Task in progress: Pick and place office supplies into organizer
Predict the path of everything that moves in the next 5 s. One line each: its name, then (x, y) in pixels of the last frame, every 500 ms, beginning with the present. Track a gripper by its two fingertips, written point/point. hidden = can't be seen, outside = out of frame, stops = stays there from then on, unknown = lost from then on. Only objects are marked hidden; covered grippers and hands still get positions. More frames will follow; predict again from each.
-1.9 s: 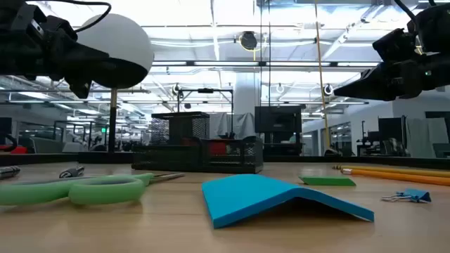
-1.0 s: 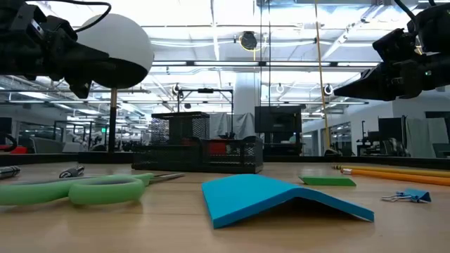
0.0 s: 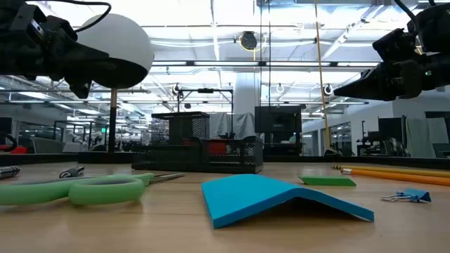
robot's left gripper: (112, 75)/(107, 66) (112, 75)/(107, 66) (112, 75)/(107, 66) (112, 75)/(107, 66) (112, 71)/(107, 62) (112, 71)/(107, 62) (112, 77)/(107, 65) (115, 77)/(112, 66) (107, 54)/(100, 41) (101, 23)/(91, 10) outside
robot's right gripper: (337, 98)/(337, 98) (337, 97)/(337, 97) (337, 97)/(337, 97) (337, 97)/(337, 97) (332, 73)/(332, 73) (331, 63)/(331, 63) (332, 57)/(332, 57) (332, 61)/(332, 61) (343, 13)/(343, 13) (347, 2)/(347, 2) outside

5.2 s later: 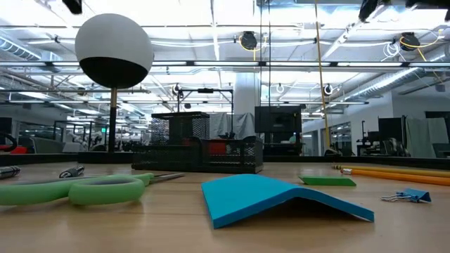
robot's right gripper: outside outside outside (303, 17)/(303, 17) (324, 40)/(324, 40) (327, 66)/(327, 66) (328, 73)/(328, 73) (350, 113)/(351, 113) (338, 120)/(341, 121) (329, 120)/(334, 120) (337, 140)/(342, 140)

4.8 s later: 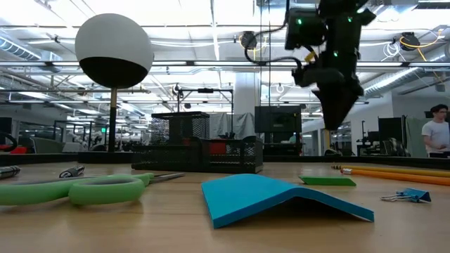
yellow pencil: (394, 171) (394, 171) (394, 171) (394, 171) (393, 171) (390, 171) (389, 170) (389, 170) (388, 163) (380, 148) (335, 120)
robot's right gripper: (332, 128)/(337, 127) (346, 146)/(351, 146) (357, 159)/(361, 158) (357, 168)/(360, 166) (356, 168)/(360, 166) (357, 168)/(358, 167) (358, 168)/(358, 167) (359, 168)/(359, 168) (355, 157)/(355, 157) (348, 142)/(348, 142) (297, 111)/(297, 111)

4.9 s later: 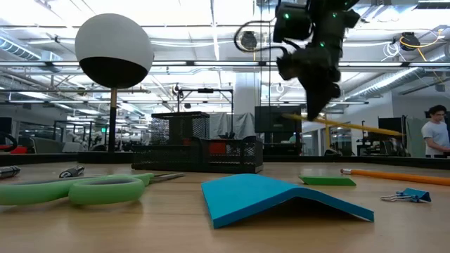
yellow pencil: (344, 125) (298, 100) (251, 75) (220, 60) (213, 57) (205, 55) (200, 70) (196, 88) (189, 105) (181, 121) (176, 130)
robot's right gripper: (310, 116)/(310, 116) (264, 97)/(264, 97) (227, 63)/(227, 63) (210, 29)/(210, 29) (211, 28)/(211, 28) (205, 33)/(205, 34) (196, 56)/(196, 57) (194, 73)/(194, 73) (193, 72)/(195, 75) (193, 71)/(195, 74) (208, 47)/(209, 51)

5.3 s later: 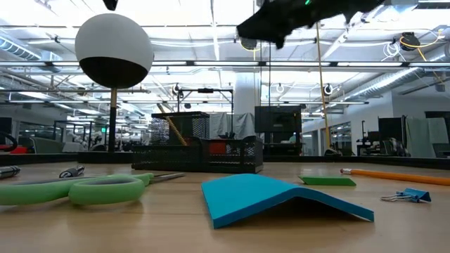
robot's left gripper: outside outside outside outside outside (149, 1)/outside (148, 3)/outside stops
robot's right gripper: (236, 27)/(237, 32) (283, 26)/(284, 31) (285, 13)/(285, 19) (286, 10)/(287, 18) (306, 47)/(308, 50) (320, 66)/(322, 67) (333, 86)/(336, 86) (338, 109)/(340, 109) (336, 111)/(338, 111) (334, 113)/(339, 111) (341, 127)/(349, 126)

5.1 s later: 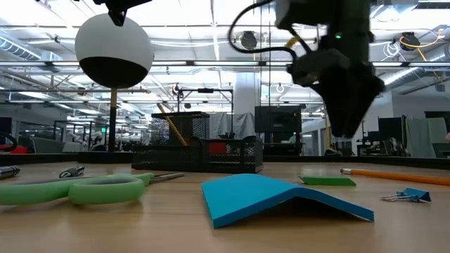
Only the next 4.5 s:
robot's right gripper: (343, 131)/(353, 131) (348, 142)/(362, 148) (347, 148)/(359, 152) (343, 135)/(352, 138) (331, 131)/(339, 135) (331, 130)/(340, 133) (338, 120)/(347, 120) (346, 133)/(355, 133) (343, 149)/(353, 150) (354, 159)/(364, 159)

